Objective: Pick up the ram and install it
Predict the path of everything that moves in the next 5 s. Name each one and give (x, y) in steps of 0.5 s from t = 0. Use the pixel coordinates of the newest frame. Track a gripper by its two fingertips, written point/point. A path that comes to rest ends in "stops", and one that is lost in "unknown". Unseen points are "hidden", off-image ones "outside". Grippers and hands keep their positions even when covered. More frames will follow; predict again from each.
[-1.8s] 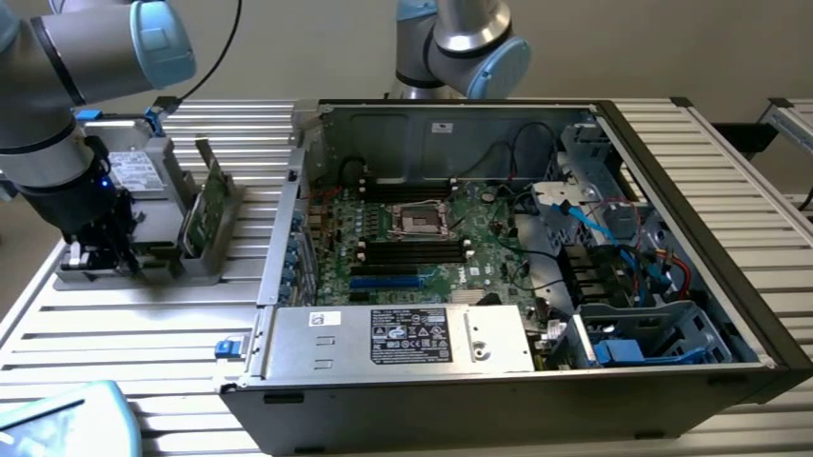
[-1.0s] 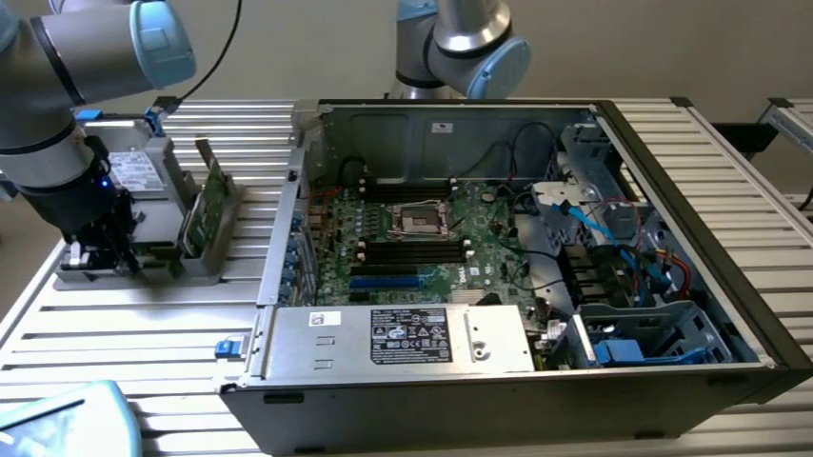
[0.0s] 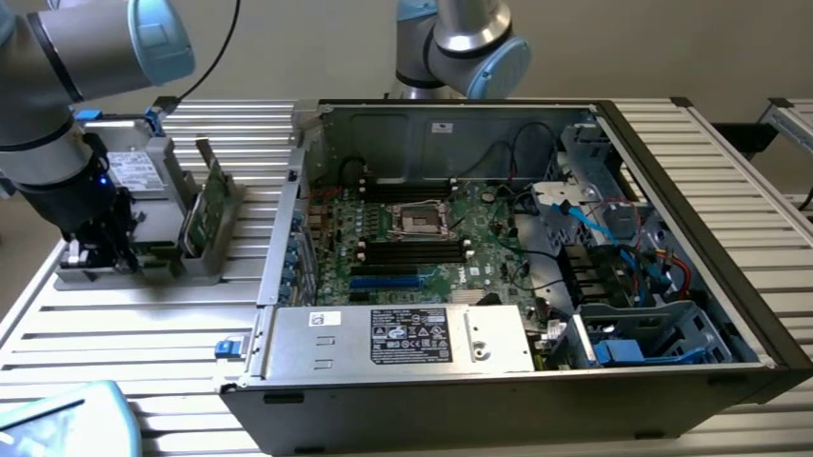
green RAM stick: (117, 268) (116, 267) (115, 266) (113, 264) (112, 263) (108, 258) (103, 250) (96, 237) (93, 225) (97, 212) (105, 199)
gripper: (127, 265)/(126, 267) (126, 264)/(125, 266) (125, 263)/(124, 265) (123, 261)/(122, 263) (122, 259)/(121, 261) (119, 256)/(118, 258) (111, 245)/(110, 247) (109, 234)/(108, 236) (108, 222)/(107, 224) (113, 209)/(112, 211) (123, 196)/(122, 198)

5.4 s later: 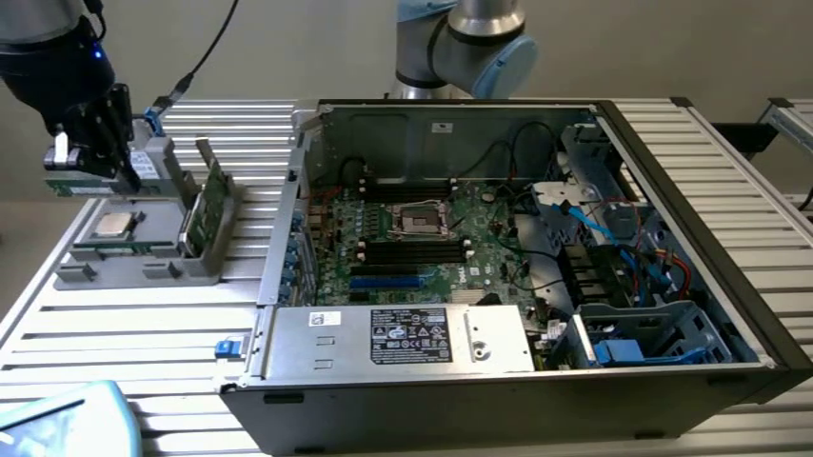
green RAM stick: (112, 188) (123, 174) (136, 160) (150, 150) (165, 141) (175, 141) (186, 140) (202, 139) (216, 137) (231, 136) (248, 134)
gripper: (131, 184)/(130, 186) (142, 170)/(141, 172) (157, 157)/(156, 159) (173, 145)/(172, 148) (187, 138)/(187, 140) (198, 138)/(198, 140) (211, 138)/(211, 140) (225, 137)/(225, 139) (239, 135)/(239, 138) (253, 134)/(253, 136) (272, 132)/(271, 135)

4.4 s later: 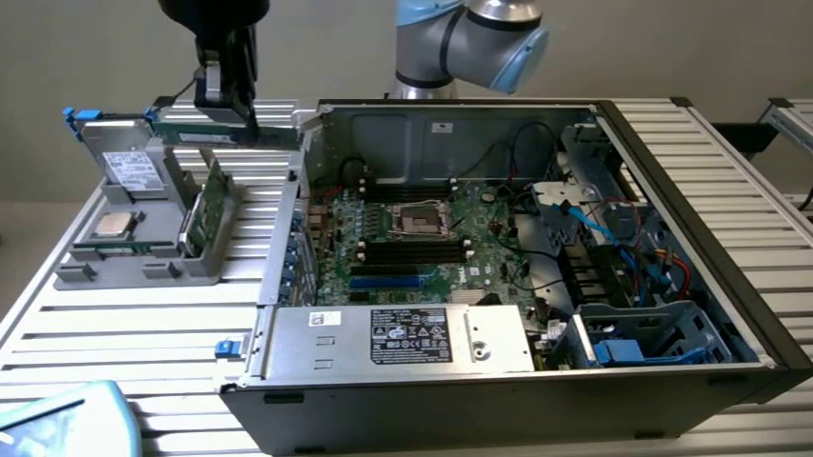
green RAM stick: (227, 136) (245, 134) (265, 133) (289, 133) (312, 133) (336, 133) (360, 134) (385, 135) (406, 136) (420, 140) (423, 148)
gripper: (250, 134)/(250, 136) (268, 133)/(267, 135) (289, 132)/(289, 134) (313, 132)/(313, 135) (336, 133)/(336, 135) (359, 133)/(360, 135) (382, 133)/(383, 136) (406, 133)/(406, 136) (429, 134)/(429, 136) (442, 139)/(443, 142) (447, 147)/(447, 150)

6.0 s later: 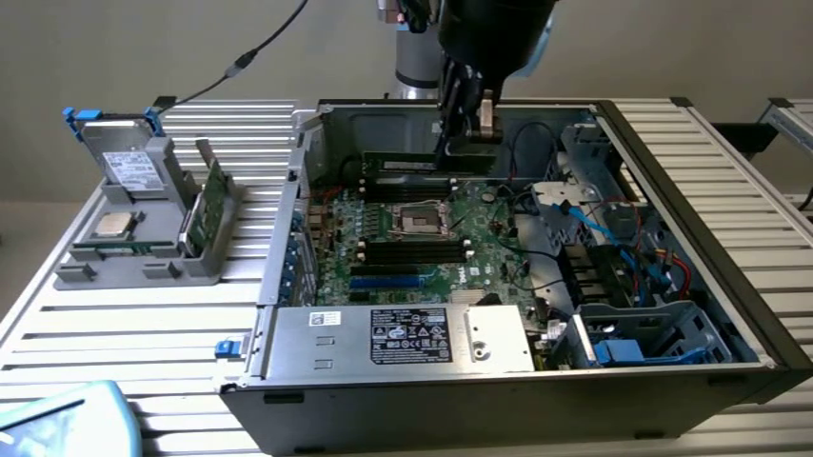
green RAM stick: (428, 164) (430, 166) (431, 169) (432, 171) (432, 172) (432, 173) (433, 174) (433, 174) (432, 175) (428, 178) (424, 182)
gripper: (446, 162)/(447, 164) (448, 165)/(449, 167) (447, 167)/(448, 170) (448, 170)/(449, 172) (448, 170)/(449, 172) (449, 172)/(449, 174) (449, 172)/(449, 174) (449, 172)/(449, 174) (448, 173)/(449, 175) (445, 174)/(446, 177) (440, 178)/(440, 180)

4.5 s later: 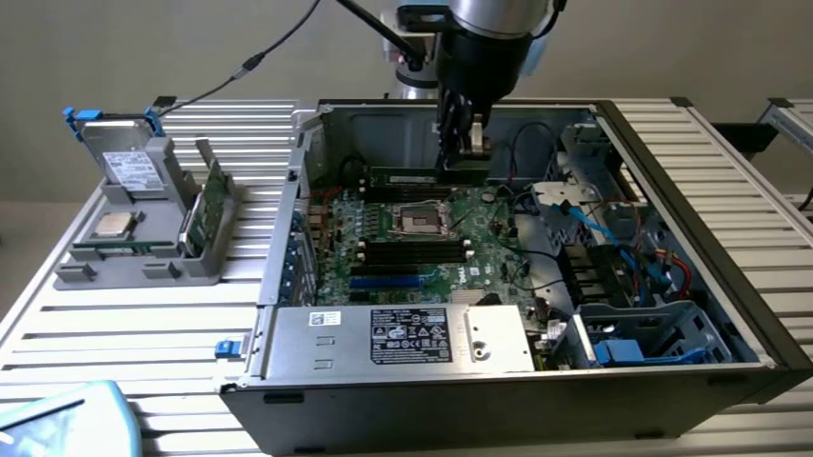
green RAM stick: (428, 178) (424, 182) (423, 190) (423, 200) (424, 211) (422, 209) (419, 206) (417, 208) stops
gripper: (445, 174)/(446, 177) (440, 178)/(440, 180) (439, 185)/(439, 187) (439, 196)/(439, 198) (439, 207)/(439, 209) (437, 209)/(438, 211) (433, 203)/(434, 205) (430, 205)/(430, 207) (430, 207)/(430, 209) stops

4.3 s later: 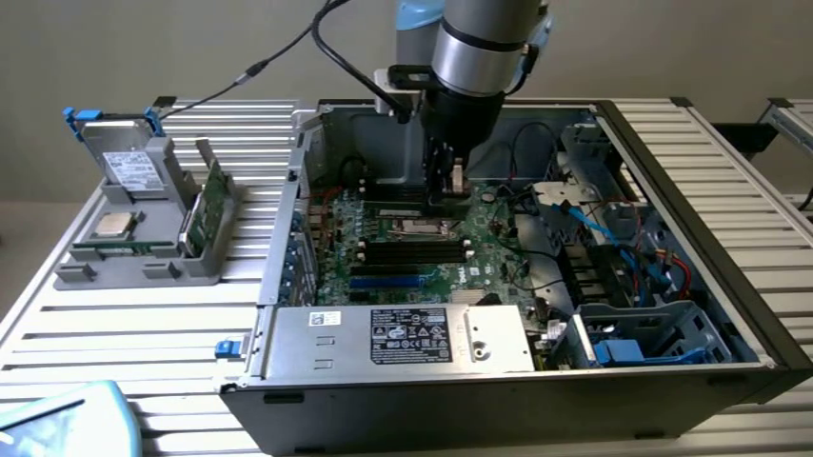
green RAM stick: (417, 211) (417, 213) (418, 215) (418, 218) (418, 226) (417, 231) (415, 235) stops
gripper: (430, 208)/(430, 210) (429, 211)/(429, 213) (437, 213)/(437, 215) (433, 217)/(434, 219) (432, 222)/(433, 224) (431, 227)/(431, 229) (429, 231)/(429, 233) stops

